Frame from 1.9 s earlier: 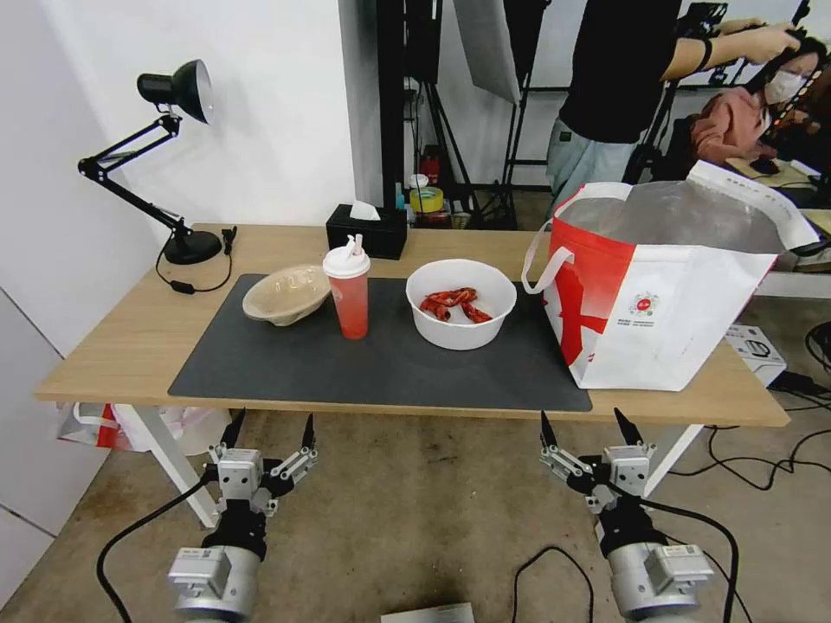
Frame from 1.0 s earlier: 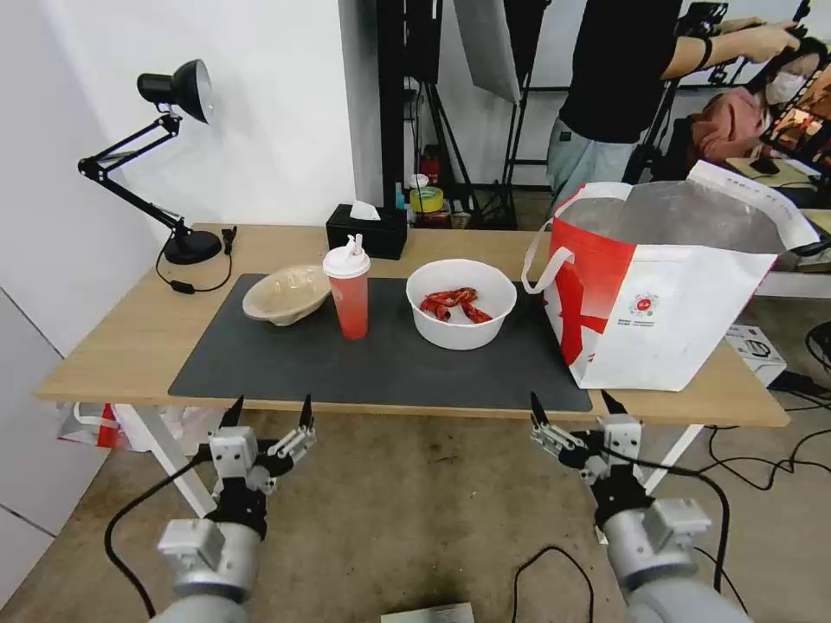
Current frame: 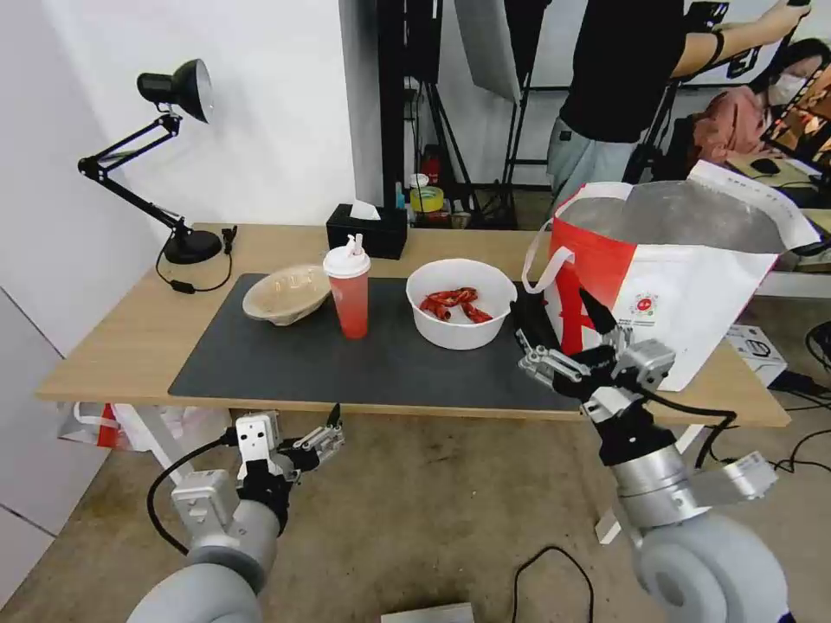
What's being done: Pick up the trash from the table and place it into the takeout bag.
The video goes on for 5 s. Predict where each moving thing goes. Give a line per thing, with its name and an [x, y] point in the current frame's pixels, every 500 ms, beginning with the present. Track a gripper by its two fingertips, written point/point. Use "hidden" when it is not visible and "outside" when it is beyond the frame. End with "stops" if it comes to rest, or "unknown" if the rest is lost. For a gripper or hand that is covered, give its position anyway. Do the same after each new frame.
robot's left gripper: [273, 416]/[339, 407] [262, 419]/[328, 407] [260, 416]/[326, 404] [257, 416]/[324, 403] [257, 416]/[323, 403] [256, 418]/[322, 403] [256, 416]/[322, 402] [258, 414]/[324, 400] stops
robot's right gripper: [581, 292]/[514, 306] [555, 251]/[492, 276] [505, 204]/[452, 229] [457, 161]/[398, 179] [442, 206]/[390, 235] [466, 233]/[418, 265] [469, 248]/[426, 280] [468, 256]/[427, 285] [464, 264]/[424, 293] [453, 269]/[414, 298] [452, 282]/[415, 315]

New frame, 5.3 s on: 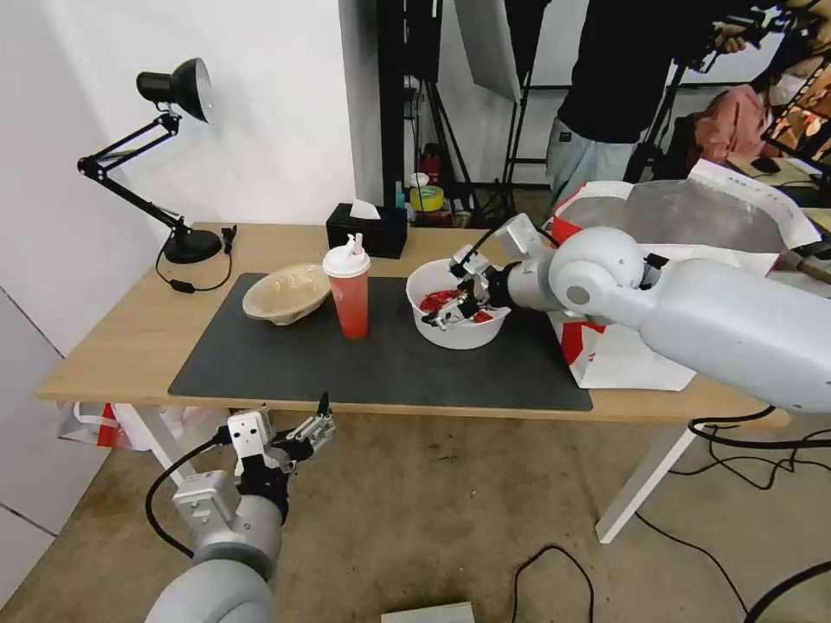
robot's left gripper: [262, 410]/[327, 395] [262, 410]/[327, 396] [262, 411]/[326, 396] [260, 411]/[324, 395] [258, 412]/[323, 395] [257, 408]/[321, 391] [257, 406]/[321, 388] [257, 405]/[321, 387] [255, 402]/[320, 383] [251, 399]/[315, 380] [249, 398]/[313, 378]
robot's right gripper: [460, 287]/[424, 320] [469, 298]/[435, 332] [476, 306]/[443, 339] [476, 301]/[443, 333] [472, 297]/[439, 327] [463, 298]/[431, 328] [465, 304]/[434, 336] [466, 309]/[441, 335] [455, 318]/[447, 327] [443, 326]/[443, 326] [432, 316]/[432, 316]

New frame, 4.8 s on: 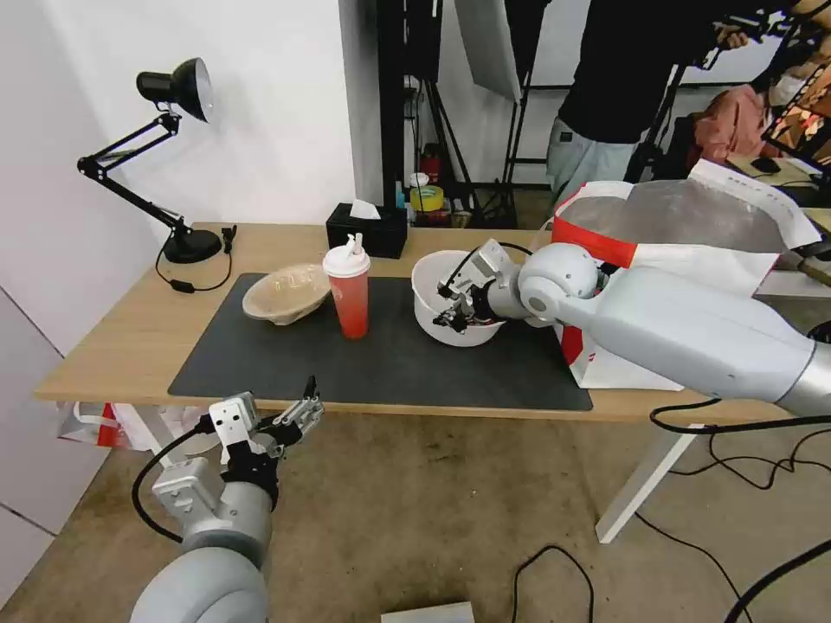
white plastic bowl with red food scraps: [464, 297] [453, 288] [443, 246] [442, 203] [470, 181] [522, 159] [544, 138] [562, 141] [580, 144] [612, 161] [630, 198]
robot's left gripper: [249, 398]/[313, 378] [248, 397]/[313, 378] [249, 394]/[314, 374] [249, 396]/[314, 376] [252, 394]/[317, 376] [257, 396]/[322, 377] [256, 397]/[321, 379] [256, 397]/[321, 379] [260, 395]/[325, 377] [263, 398]/[328, 380] [265, 402]/[329, 385]
robot's right gripper: [436, 322]/[436, 322] [422, 296]/[422, 297] [407, 254]/[407, 254] [403, 208]/[403, 208] [438, 193]/[438, 193] [493, 164]/[493, 165] [511, 132]/[511, 132] [523, 123]/[523, 123] [552, 145]/[552, 145] [592, 155]/[591, 155] [603, 195]/[602, 195]

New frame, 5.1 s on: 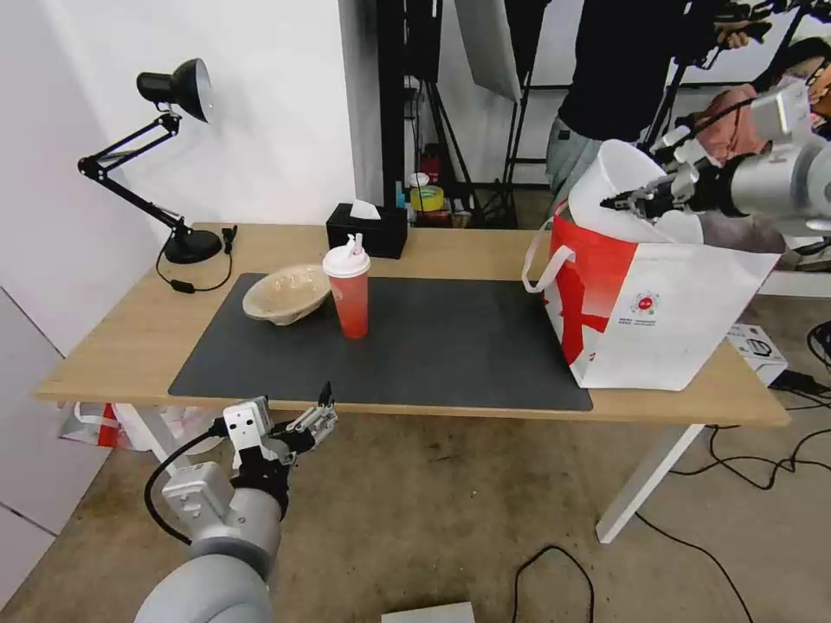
white plastic bowl with red food scraps: [632, 208] [625, 225] hidden hidden hidden hidden hidden hidden hidden hidden hidden
robot's right gripper: [605, 202]/[605, 202] [602, 220]/[602, 220] [610, 209]/[591, 220] [622, 196]/[579, 224] [641, 153]/[588, 174] [609, 100]/[537, 109] [614, 169]/[518, 197] [618, 235]/[525, 250] [597, 336]/[514, 342] [587, 388]/[511, 394] [591, 397]/[515, 398]

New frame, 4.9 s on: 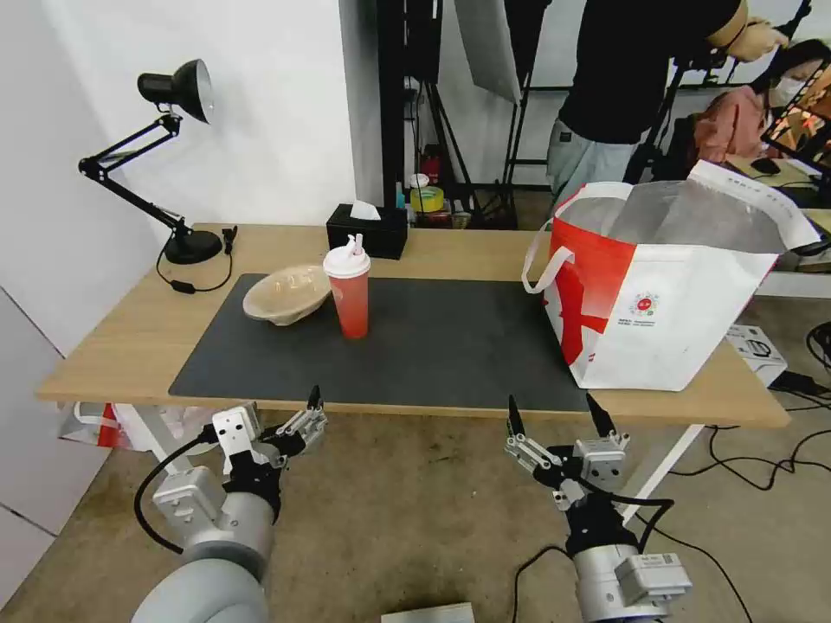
robot's right gripper: [589, 397]/[514, 399] [596, 405]/[519, 406] [598, 418]/[522, 418] [597, 425]/[521, 424] [579, 408]/[503, 412] [498, 325]/[427, 365] [449, 284]/[390, 308] [440, 295]/[382, 314] [457, 283]/[403, 293] [435, 271]/[382, 283] [415, 270]/[363, 288]

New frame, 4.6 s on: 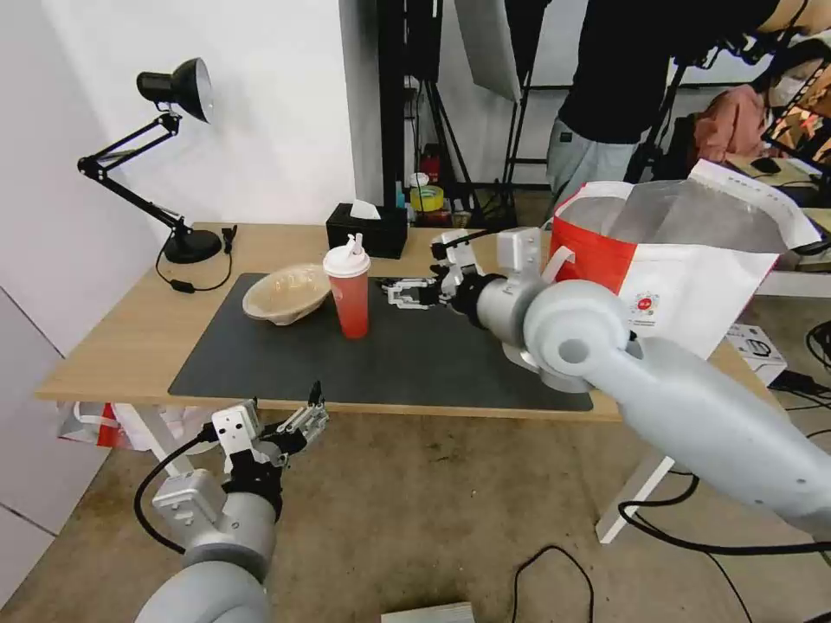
robot's right gripper: [432, 268]/[379, 282] [414, 272]/[361, 289] [414, 280]/[363, 301] [396, 288]/[345, 309] [391, 288]/[340, 309] [392, 276]/[342, 292] [386, 274]/[337, 288] [386, 275]/[339, 290] [383, 271]/[337, 285] [376, 273]/[331, 288] [371, 277]/[327, 292]

